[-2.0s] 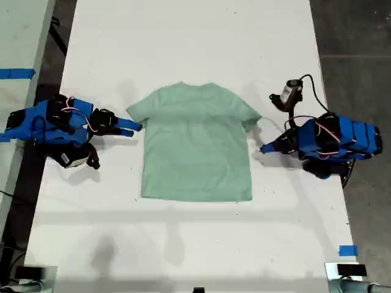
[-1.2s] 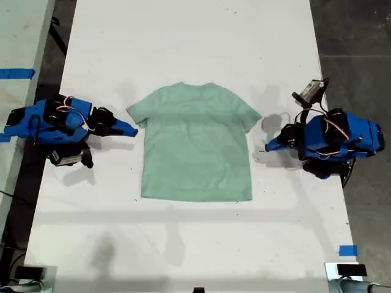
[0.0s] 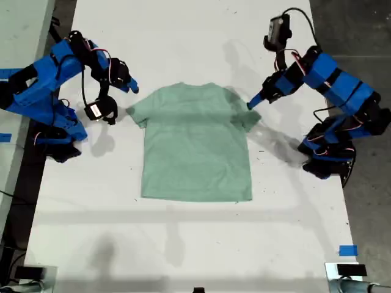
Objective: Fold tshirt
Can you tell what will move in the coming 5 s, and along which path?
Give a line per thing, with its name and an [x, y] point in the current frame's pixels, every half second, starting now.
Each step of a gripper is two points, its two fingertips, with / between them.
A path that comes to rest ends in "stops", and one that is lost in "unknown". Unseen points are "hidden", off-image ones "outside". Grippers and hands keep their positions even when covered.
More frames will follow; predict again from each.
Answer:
green t-shirt: [195, 142] [195, 142] [200, 140] [205, 137] [200, 140] [199, 142] [199, 140] [199, 140] [196, 139] [186, 137] [184, 135]
robot's left gripper: [130, 90]/[134, 90] [129, 93]/[134, 93] [129, 94]/[133, 94] [129, 96]/[131, 96] [129, 96]/[131, 96] [129, 96]/[135, 96] [129, 94]/[145, 94] [140, 93]/[158, 95] [137, 105]/[150, 107] [134, 104]/[134, 104] [157, 93]/[157, 93]
robot's right gripper: [269, 100]/[255, 104] [269, 113]/[253, 119] [262, 111]/[257, 113] [263, 99]/[262, 100] [223, 108]/[222, 108] [217, 115]/[202, 120] [255, 92]/[241, 96] [264, 99]/[252, 102] [270, 104]/[260, 106] [271, 106]/[260, 108] [271, 107]/[261, 109]

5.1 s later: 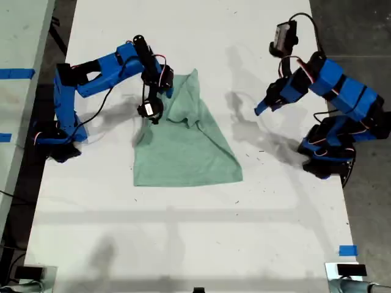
robot's left gripper: [168, 94]/[168, 94] [183, 97]/[195, 99] [170, 98]/[179, 99] [141, 126]/[155, 129] [139, 129]/[153, 132] [139, 130]/[153, 133] [139, 130]/[153, 133] [140, 130]/[153, 133] [141, 130]/[155, 133] [130, 146]/[146, 148] [132, 164]/[148, 166]
robot's right gripper: [271, 108]/[261, 110] [270, 109]/[260, 111] [263, 119]/[255, 122] [247, 139]/[234, 148] [243, 150]/[232, 159] [240, 152]/[237, 154] [238, 147]/[238, 148] [210, 155]/[209, 155] [212, 155]/[195, 161] [231, 135]/[217, 140] [232, 135]/[218, 140]

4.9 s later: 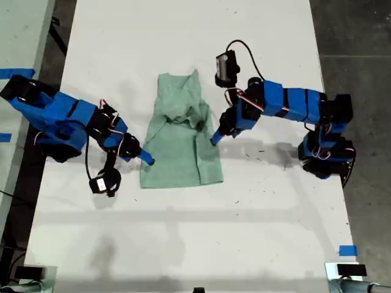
robot's left gripper: [131, 161]/[147, 163] [134, 164]/[149, 167] [137, 165]/[137, 165] [136, 159]/[137, 159] [165, 169]/[173, 172] [147, 140]/[163, 144] [128, 152]/[141, 151] [137, 172]/[149, 171] [144, 180]/[155, 180] [149, 176]/[160, 177] [153, 181]/[159, 183]
robot's right gripper: [232, 135]/[218, 140] [233, 135]/[219, 140] [236, 142]/[222, 147] [234, 142]/[221, 148] [234, 143]/[221, 148] [235, 143]/[221, 148] [231, 160]/[213, 165] [216, 174]/[197, 178] [211, 179]/[193, 184] [211, 176]/[194, 181] [206, 178]/[196, 181]

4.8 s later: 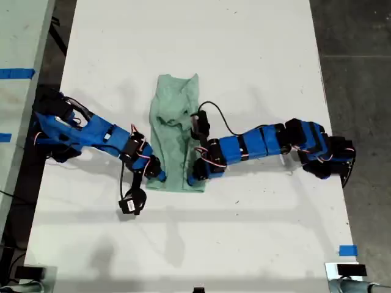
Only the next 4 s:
green t-shirt: [177, 134] [177, 134] [177, 131] [176, 127] [175, 124] stops
robot's left gripper: [152, 178]/[161, 180] [152, 183]/[153, 183] [152, 204]/[153, 204] [157, 148]/[158, 148] [158, 113]/[158, 113] [128, 73]/[142, 68] [112, 78]/[124, 72] [133, 114]/[134, 114] [134, 126]/[138, 123]
robot's right gripper: [208, 176]/[194, 181] [205, 179]/[205, 179] [208, 197]/[207, 197] [194, 150]/[193, 150] [189, 119]/[189, 119] [214, 73]/[200, 72] [260, 86]/[248, 84] [270, 132]/[263, 130] [265, 149]/[263, 148]

